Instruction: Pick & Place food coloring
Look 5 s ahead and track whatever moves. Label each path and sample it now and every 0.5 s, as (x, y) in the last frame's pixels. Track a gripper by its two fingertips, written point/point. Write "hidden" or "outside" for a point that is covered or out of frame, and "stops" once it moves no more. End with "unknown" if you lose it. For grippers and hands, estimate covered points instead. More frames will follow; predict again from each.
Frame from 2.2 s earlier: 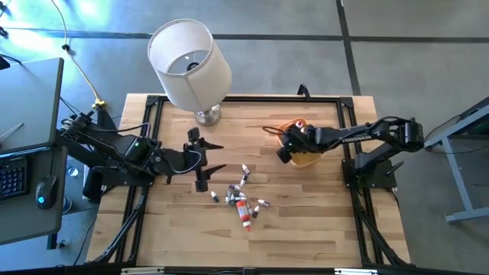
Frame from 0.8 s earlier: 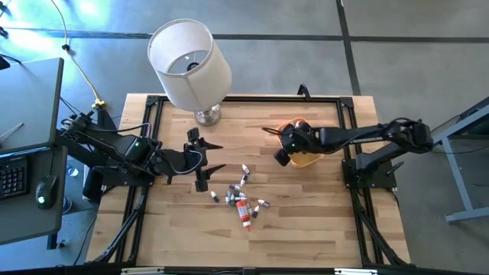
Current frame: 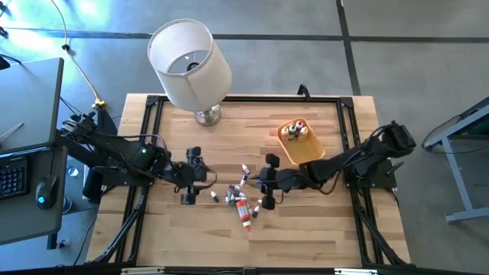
large red food coloring bottle: (244, 215) (244, 215) (244, 215) (244, 215) (244, 215) (245, 214) (249, 211) hidden (246, 133) (247, 138) (253, 144)
small dark food coloring bottle: (264, 203) (264, 203) (264, 203) (264, 203) (264, 203) (264, 203) (265, 202) (268, 195) (271, 183) (274, 172) (277, 166)
small white-capped food coloring bottle: (256, 212) (256, 212) (256, 212) (256, 212) hidden hidden hidden hidden (260, 196) stops
small white-capped food coloring bottle: (249, 209) (249, 209) (249, 209) (249, 209) hidden hidden hidden hidden (266, 204) stops
robot's left gripper: (212, 171)/(211, 186) (220, 200)/(211, 212) (229, 209)/(221, 221) (242, 210)/(233, 220) (249, 215)/(239, 223) (251, 209)/(241, 217) (251, 209)/(243, 216) (259, 196)/(256, 200) (249, 136)/(249, 142) (249, 136)/(249, 142) (254, 142)/(254, 149)
robot's right gripper: (249, 183)/(249, 178) (254, 166)/(256, 159) (265, 167)/(267, 160) (273, 164)/(275, 158) (293, 163)/(295, 159) (292, 163)/(294, 159) (292, 164)/(293, 160) (292, 165)/(293, 161) (292, 166)/(294, 161) (293, 155)/(295, 151) (279, 146)/(282, 143)

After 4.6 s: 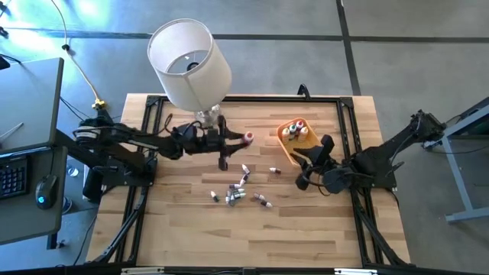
robot's right gripper: (291, 153)/(293, 149) (276, 145)/(278, 141) (265, 162)/(266, 157) (260, 152)/(261, 147) (256, 143)/(260, 131) (249, 142)/(251, 134) (250, 138)/(250, 136) (249, 143)/(251, 134) (249, 142)/(253, 130) stops

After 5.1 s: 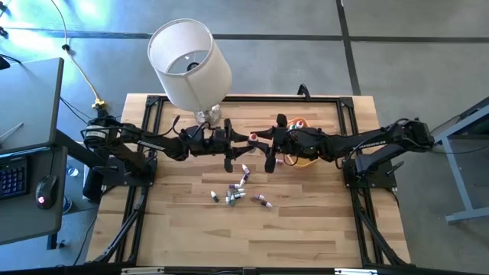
large red food coloring bottle: (253, 142) (268, 140) (283, 138) (298, 135) (302, 137) (302, 142) (303, 137) (301, 139) (300, 141) (299, 145) (298, 152)
robot's left gripper: (254, 140)/(255, 147) (254, 145)/(255, 153) (253, 144)/(254, 158) stops
robot's right gripper: (250, 139)/(252, 133) (251, 143)/(253, 137) (265, 141)/(269, 135) (296, 130)/(300, 126) (295, 136)/(299, 133) (297, 139)/(302, 136) (297, 137)/(303, 133) (295, 139)/(299, 135) (298, 134)/(299, 133) (299, 129)/(300, 128) (298, 127)/(302, 124)

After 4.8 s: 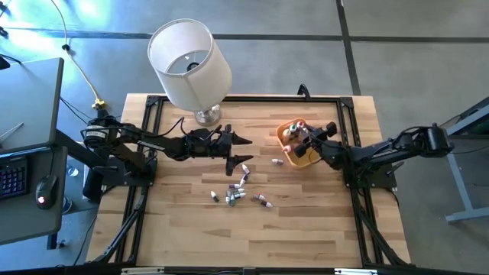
robot's right gripper: (299, 127)/(303, 125) (282, 144)/(284, 138) (291, 150)/(294, 140) (295, 152)/(295, 144) (299, 157)/(297, 150) (298, 153)/(296, 149) (290, 143)/(290, 141) (299, 155)/(297, 148) (299, 158)/(297, 150) (294, 152)/(293, 147) (292, 148)/(292, 145)

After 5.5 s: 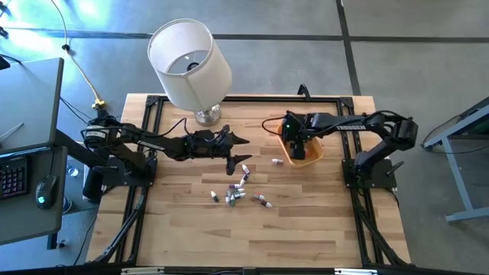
large red food coloring bottle: hidden hidden hidden (303, 149) (304, 149) (304, 150) (306, 151) (310, 151) (313, 150) stops
robot's right gripper: (292, 147)/(293, 138) (294, 151)/(295, 144) (292, 150)/(292, 144) (295, 149)/(295, 148) (296, 153)/(296, 148) (295, 153)/(296, 145) (296, 150)/(297, 145) (301, 147)/(301, 146) (305, 152)/(307, 145) stops

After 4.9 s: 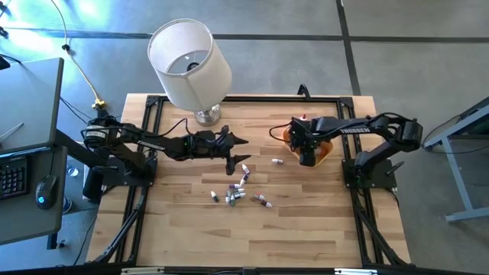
large red food coloring bottle: (314, 149) (316, 148) hidden hidden hidden hidden (313, 143) (308, 143) (304, 143) (305, 141) (306, 139)
robot's right gripper: (306, 152)/(306, 148) (305, 147)/(306, 138) (312, 151)/(313, 143) (316, 154)/(316, 147) (316, 154)/(316, 149) (307, 149)/(307, 143) (303, 148)/(304, 142) (300, 150)/(302, 145) (294, 145)/(296, 139) (296, 134)/(300, 129) (296, 135)/(301, 129)

